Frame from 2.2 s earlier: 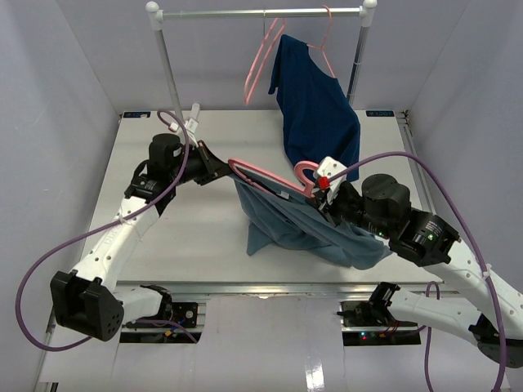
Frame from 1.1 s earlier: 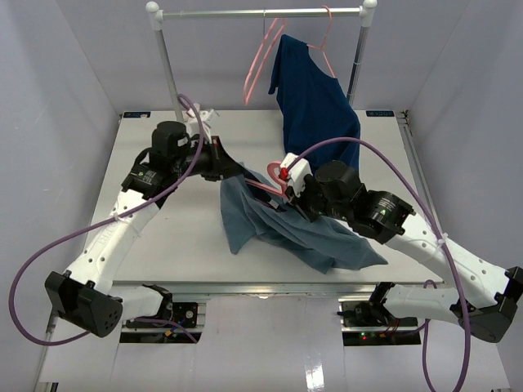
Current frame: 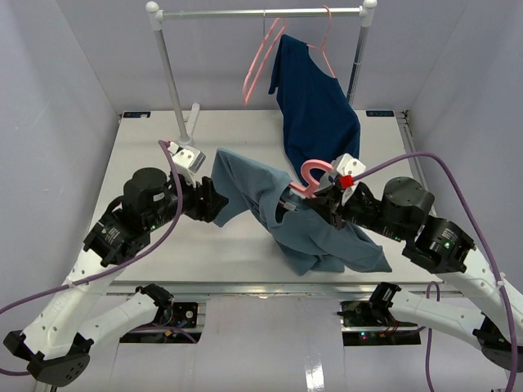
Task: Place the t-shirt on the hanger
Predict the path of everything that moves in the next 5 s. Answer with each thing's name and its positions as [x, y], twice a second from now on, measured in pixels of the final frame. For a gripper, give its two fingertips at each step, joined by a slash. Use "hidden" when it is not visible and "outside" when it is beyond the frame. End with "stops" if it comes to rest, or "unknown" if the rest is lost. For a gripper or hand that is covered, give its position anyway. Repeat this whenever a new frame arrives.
grey-blue t-shirt: [296, 216] [290, 217] [291, 214] [296, 214] [297, 214] [297, 215] [296, 213] [301, 214] [308, 232] [298, 247] [298, 245]
thick pink plastic hanger: [299, 197] [304, 192] [314, 189] [317, 190] [320, 190] [320, 192] [319, 187] [316, 183] [304, 201] [290, 218] [290, 216]
robot's left gripper: [210, 190]/[228, 199] [214, 193]/[215, 193] [193, 184]/[219, 189] [214, 192]/[235, 204] [209, 191]/[229, 203] [215, 193]/[215, 193] [180, 176]/[180, 176] [178, 174]/[206, 181] [219, 171]/[233, 195] [236, 204]/[239, 227] [244, 204]/[247, 227]
robot's right gripper: [303, 198]/[305, 197] [310, 191]/[311, 189] [318, 191]/[320, 189] [322, 192]/[323, 189] [325, 192]/[326, 190] [324, 193]/[325, 191] [325, 183]/[326, 181] [323, 185]/[324, 183] [300, 216]/[301, 214] [294, 221]/[295, 219] [293, 219]/[293, 217]

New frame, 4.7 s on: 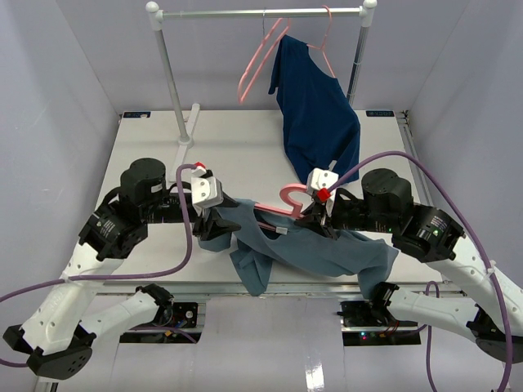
grey-blue t-shirt: [298, 246] [298, 244] [297, 246] [293, 247] [289, 248] [282, 247] [273, 240] [267, 234] [234, 198] [228, 180] [220, 212]
thick pink plastic hanger: [290, 217] [290, 215] [289, 218] [287, 220] [286, 222] [284, 218] [282, 207] [275, 198] [227, 149] [206, 127] [208, 161]
robot's left gripper: [239, 205]/[241, 226] [244, 203]/[247, 227] [241, 192]/[245, 220] [254, 213]/[254, 219] [256, 220]/[256, 221] [253, 218]/[253, 220] [250, 211]/[250, 212] [241, 209]/[242, 210] [201, 163]/[202, 164] [180, 163]/[181, 164] [185, 186]/[186, 187]
robot's right gripper: [294, 221]/[294, 219] [293, 217]/[294, 215] [294, 220]/[294, 218] [293, 222]/[293, 220] [289, 222]/[290, 220] [292, 218]/[297, 204] [312, 203]/[322, 190] [319, 192]/[329, 182] [338, 182]/[352, 171] [300, 205]/[310, 194] [302, 205]/[313, 194]

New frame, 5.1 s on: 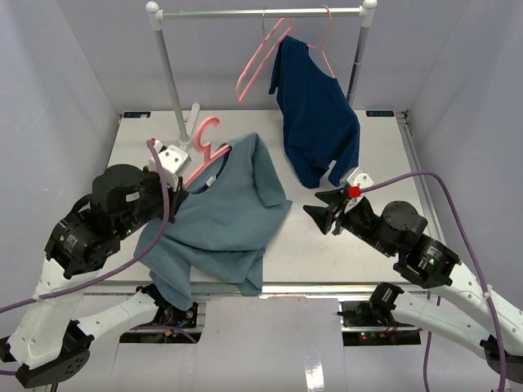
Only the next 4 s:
grey-blue t-shirt: [217, 219] [210, 225] [205, 194] [204, 149] [204, 128] [205, 127] [207, 127] [211, 122] [210, 122]
thick pink plastic hanger: [208, 167] [190, 163] [187, 102] [193, 65] [195, 48] [197, 49] [203, 53] stops
robot's left gripper: [185, 190]/[186, 191] [167, 192]/[168, 192] [169, 123]/[171, 123] [183, 78]/[184, 78] [188, 74]/[190, 74] [193, 71]/[194, 72] [191, 76]/[206, 78] [175, 118]/[205, 121] [213, 200]/[232, 206]
robot's right gripper: [303, 205]/[314, 194] [305, 205]/[316, 194] [319, 213]/[330, 201] [315, 222]/[325, 210] [320, 228]/[328, 216] [320, 231]/[328, 217] [320, 231]/[328, 217] [312, 232]/[330, 209] [312, 215]/[336, 203]

